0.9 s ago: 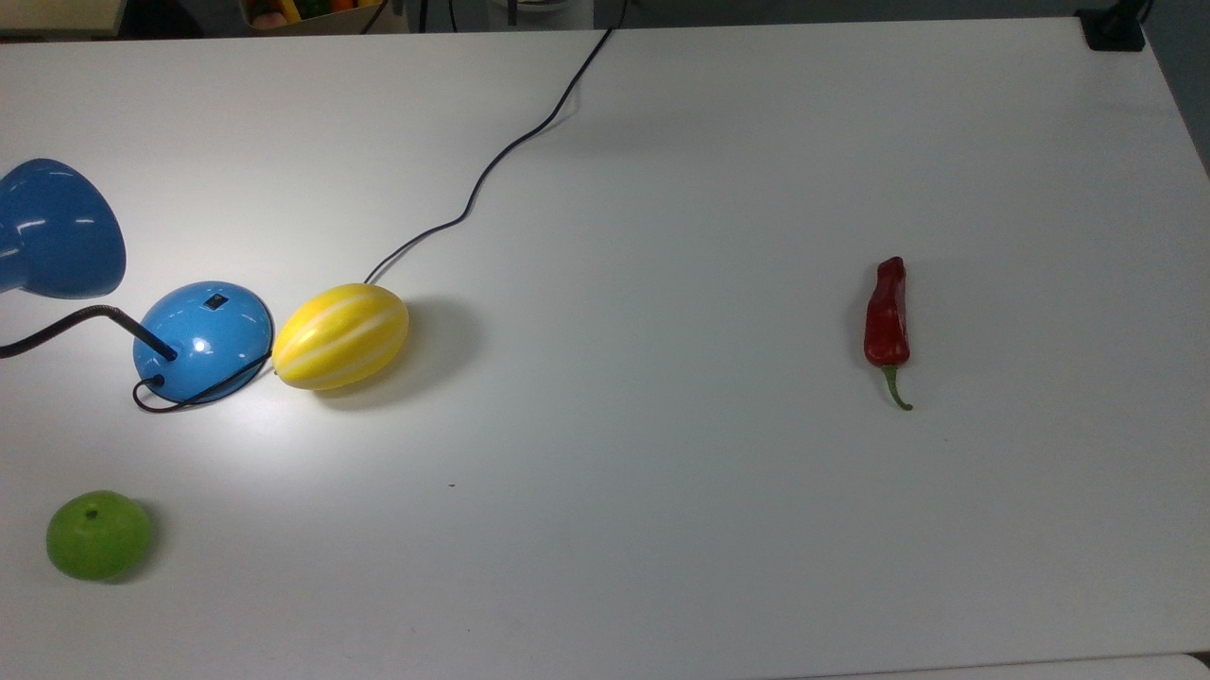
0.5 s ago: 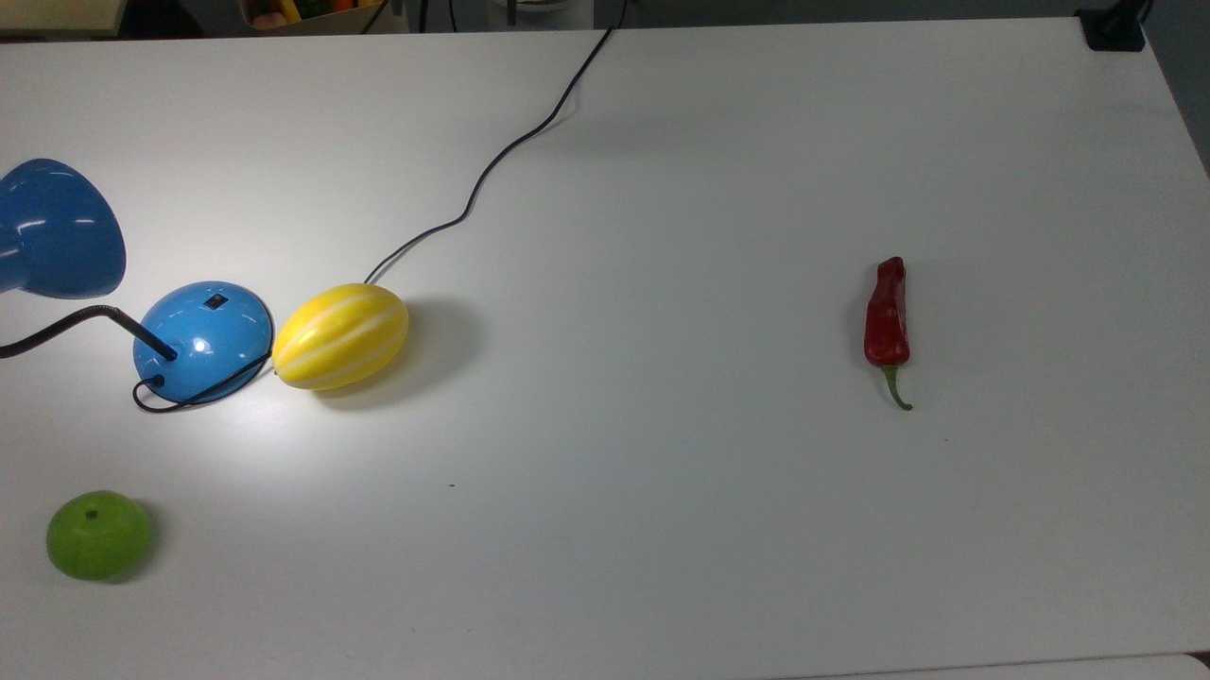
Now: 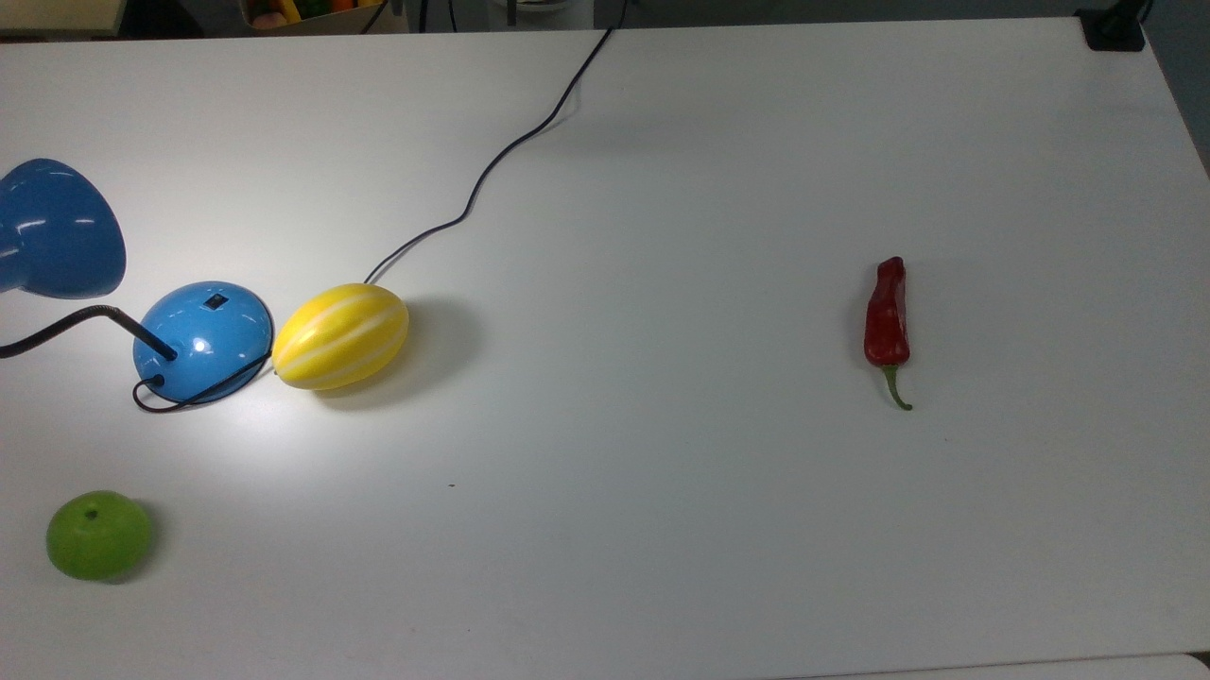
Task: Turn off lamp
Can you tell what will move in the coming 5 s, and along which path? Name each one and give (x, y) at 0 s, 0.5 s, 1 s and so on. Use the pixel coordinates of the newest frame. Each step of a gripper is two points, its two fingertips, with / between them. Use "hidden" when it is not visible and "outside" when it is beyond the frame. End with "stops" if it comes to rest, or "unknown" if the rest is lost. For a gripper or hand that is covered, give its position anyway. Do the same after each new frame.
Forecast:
black robot gripper: (510, 23)/(514, 23) (488, 28)/(492, 28) (460, 30)/(464, 30) (440, 35)/(444, 35) (362, 102)/(366, 100) (301, 167)/(305, 165) (260, 229)/(264, 227) (238, 274)/(241, 273) (225, 294)/(229, 292) (215, 301)/(219, 299) (214, 302)/(217, 300)

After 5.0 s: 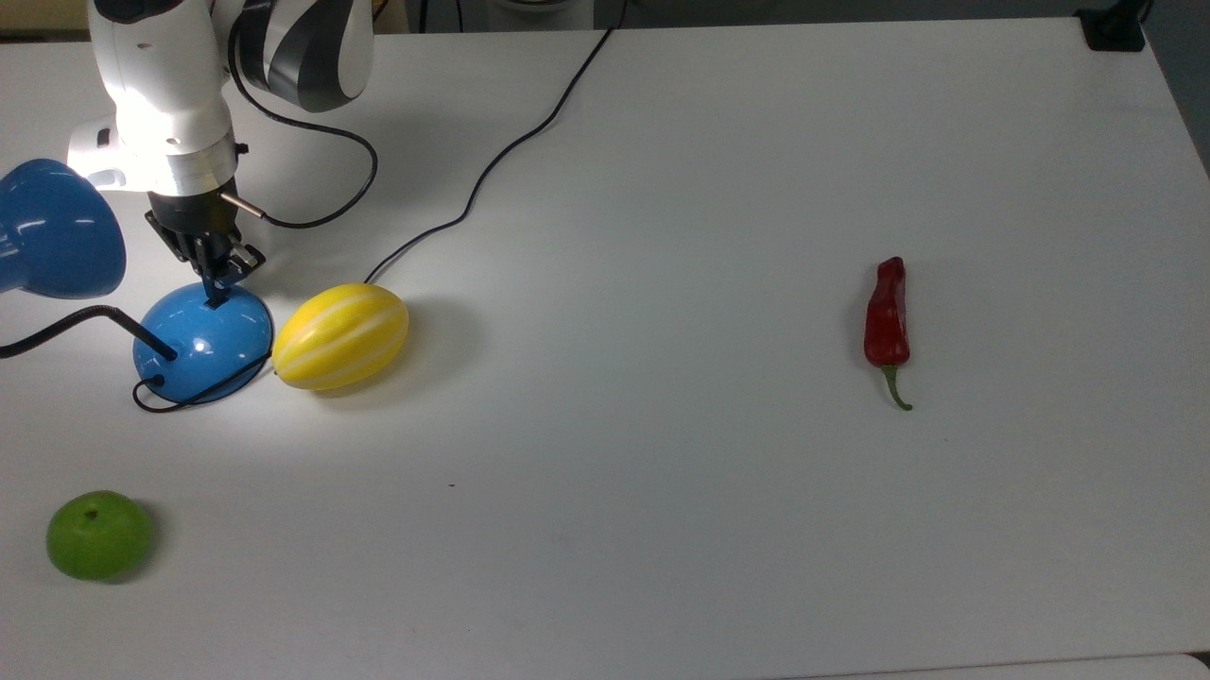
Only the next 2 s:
black robot gripper: (214, 302)/(217, 300) (233, 288)/(237, 286) (279, 257)/(283, 255) (396, 175)/(400, 173) (475, 75)/(479, 75)

